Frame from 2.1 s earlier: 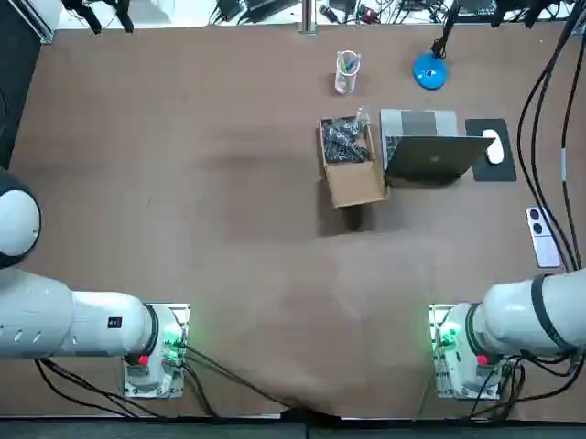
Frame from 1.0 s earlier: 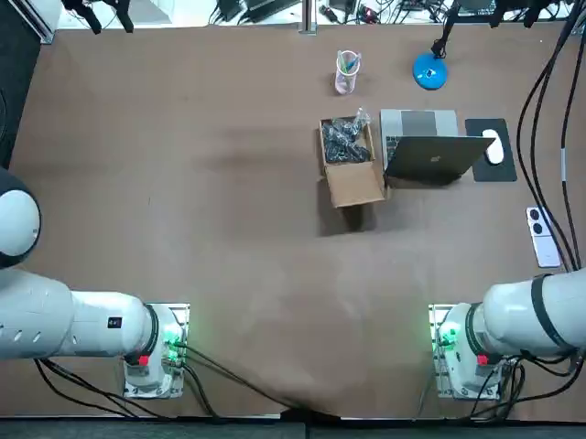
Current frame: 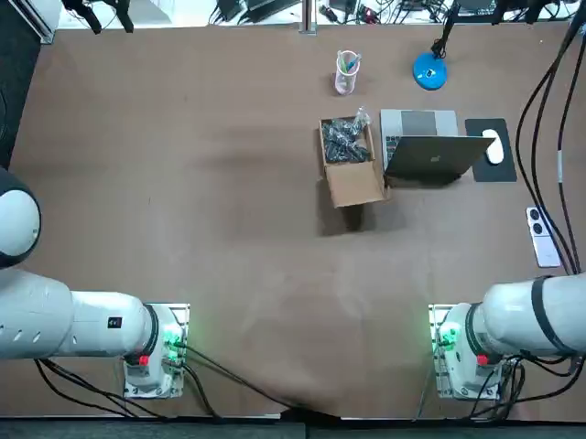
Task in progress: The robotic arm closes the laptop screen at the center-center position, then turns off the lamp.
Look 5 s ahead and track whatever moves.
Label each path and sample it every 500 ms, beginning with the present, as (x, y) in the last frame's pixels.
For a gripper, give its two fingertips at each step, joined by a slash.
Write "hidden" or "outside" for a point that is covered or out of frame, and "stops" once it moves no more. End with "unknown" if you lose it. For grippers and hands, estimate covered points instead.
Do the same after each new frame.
right gripper: (494, 25)/(530, 24) (494, 57)/(530, 56) (483, 118)/(517, 115) (475, 136)/(505, 138) (467, 155)/(493, 161) (458, 162)/(472, 173) (453, 159)/(461, 169) (449, 144)/(455, 153) (442, 130)/(446, 138) (434, 116)/(437, 123) (429, 107)/(431, 114)

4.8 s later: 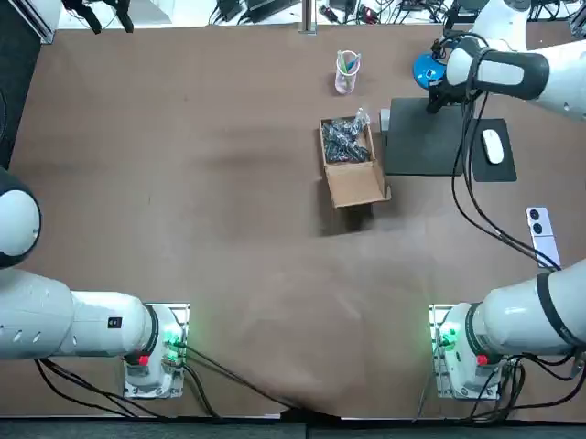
right gripper: (429, 106)/(431, 113) (427, 107)/(429, 115) (425, 109)/(427, 116) (426, 102)/(428, 110) (431, 80)/(436, 90) (424, 69)/(434, 80) (416, 62)/(434, 73) (414, 65)/(437, 75) (414, 70)/(437, 77) (414, 75)/(436, 80) (417, 77)/(431, 80)

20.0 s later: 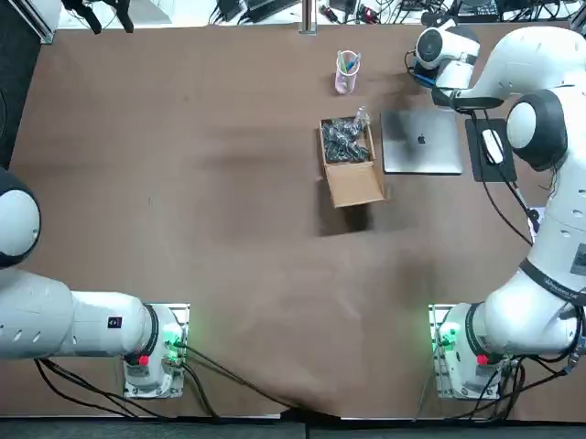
right gripper: (432, 72)/(436, 73) (429, 71)/(434, 72) (426, 69)/(432, 71) (421, 67)/(431, 69) (412, 64)/(438, 68) (418, 61)/(449, 59) (443, 51)/(475, 48) (471, 39)/(505, 36) (494, 35)/(528, 34) (493, 37)/(526, 36) (490, 38)/(524, 37)

